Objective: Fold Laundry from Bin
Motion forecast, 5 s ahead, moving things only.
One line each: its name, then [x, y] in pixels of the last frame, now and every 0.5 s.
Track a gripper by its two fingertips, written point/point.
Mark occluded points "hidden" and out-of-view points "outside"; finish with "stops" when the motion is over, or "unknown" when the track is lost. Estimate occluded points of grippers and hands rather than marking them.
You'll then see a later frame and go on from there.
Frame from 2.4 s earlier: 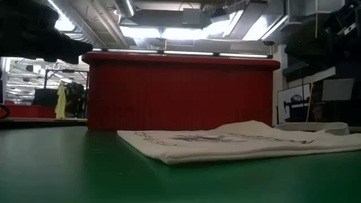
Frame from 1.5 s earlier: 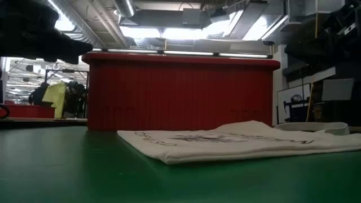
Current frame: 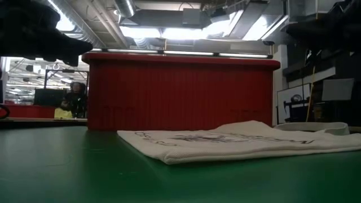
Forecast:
left gripper: [93, 46]/[90, 48] [96, 44]/[94, 46] [96, 44]/[94, 46] [96, 44]/[94, 47] [96, 45]/[94, 47] [96, 45]/[94, 47] [96, 45]/[94, 47] [96, 45]/[94, 47] [96, 44]/[94, 46] [99, 42]/[96, 44] [111, 32]/[106, 35]
right gripper: [285, 28]/[287, 31] [292, 5]/[284, 25] [265, 0]/[257, 10] [224, 31]/[225, 38] [196, 59]/[207, 64] [194, 75]/[208, 79] [201, 80]/[210, 82] [208, 85]/[211, 86] [210, 41]/[214, 42] [212, 7]/[217, 7] outside

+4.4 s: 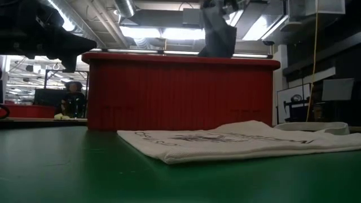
light blue jeans: [212, 51] [210, 48] [209, 46] [208, 44] [208, 44] [208, 44] [209, 44] [211, 45] [192, 46] [169, 45] [160, 39]
left gripper: [96, 44]/[94, 46] [109, 34]/[104, 37] [121, 24]/[115, 27] [133, 14]/[125, 18] [139, 55]/[121, 57] [142, 75]/[123, 75] [141, 79]/[133, 79] [136, 69]/[132, 69] [137, 37]/[134, 37] [139, 3]/[136, 3] outside
right gripper: [212, 7]/[217, 7] outside outside outside outside outside outside [214, 6]/[219, 5] [218, 25]/[222, 25] [221, 46]/[225, 47] [236, 58]/[240, 58]

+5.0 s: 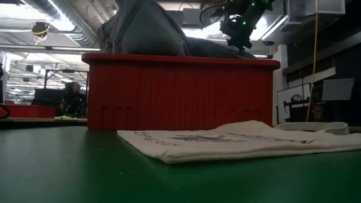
light blue jeans: [160, 39] [159, 39] [159, 39] [157, 39] [156, 40] [156, 40] [156, 41] [156, 41] [159, 38] [162, 29] [165, 25]
right gripper: [236, 58]/[240, 58] [236, 58]/[240, 58] [236, 58]/[240, 58] [230, 59]/[239, 58] [222, 49]/[236, 48] [214, 39]/[233, 39] [206, 37]/[224, 38] [199, 48]/[208, 49] [200, 43]/[204, 44] outside outside

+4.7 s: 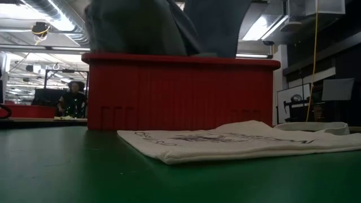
light blue jeans: [164, 25] [166, 26] [168, 27] [175, 39] [184, 61] [185, 68] [181, 70] [174, 74] [167, 76] [164, 79] [162, 86]
cream printed tote bag: [237, 142] [237, 142] [237, 142] [238, 142] [240, 144] [241, 145] [242, 146] [243, 147] stops

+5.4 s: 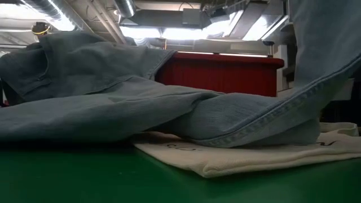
light blue jeans: [161, 93] [161, 93] [161, 92] [166, 92] [173, 92] [176, 92] [177, 91] [178, 91] [178, 91] [178, 89] [164, 86]
left gripper: outside outside [193, 16]/[189, 16] [194, 11]/[190, 11] [195, 7]/[190, 7] outside [201, 7]/[197, 7] outside outside outside outside

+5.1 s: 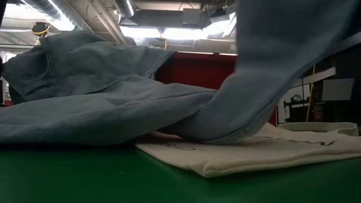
light blue jeans: [161, 86] [149, 86] [148, 87] [157, 88] [163, 90] [167, 94] [171, 98] [171, 100] [170, 100] [163, 103] [161, 104]
left gripper: outside outside outside outside outside outside outside outside outside [190, 52]/[152, 42] [179, 68]/[144, 52]

